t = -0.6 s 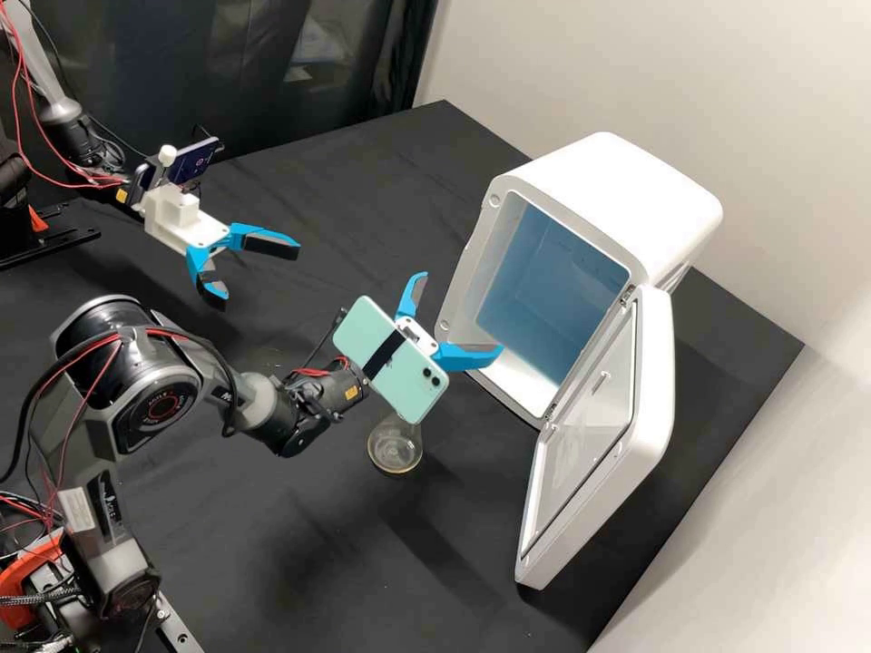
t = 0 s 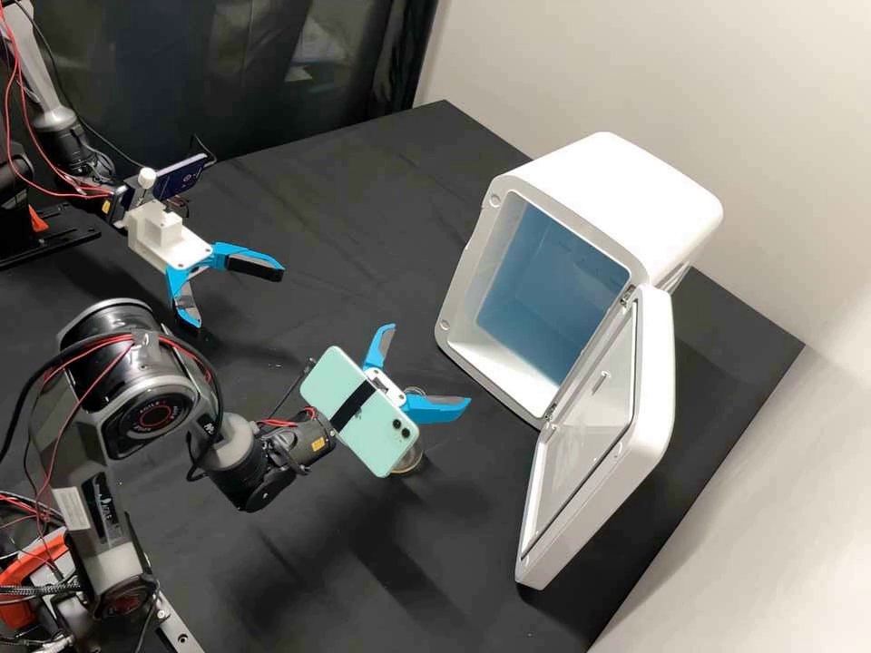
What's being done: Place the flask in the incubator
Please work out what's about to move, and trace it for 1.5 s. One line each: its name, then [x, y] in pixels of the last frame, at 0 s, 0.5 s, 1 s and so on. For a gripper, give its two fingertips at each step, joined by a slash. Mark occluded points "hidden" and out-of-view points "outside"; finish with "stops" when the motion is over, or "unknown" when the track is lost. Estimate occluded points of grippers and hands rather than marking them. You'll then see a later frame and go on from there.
robot's right gripper: [458, 405]/[394, 340] [430, 425]/[367, 363] [438, 445]/[380, 382] [434, 435]/[398, 395]

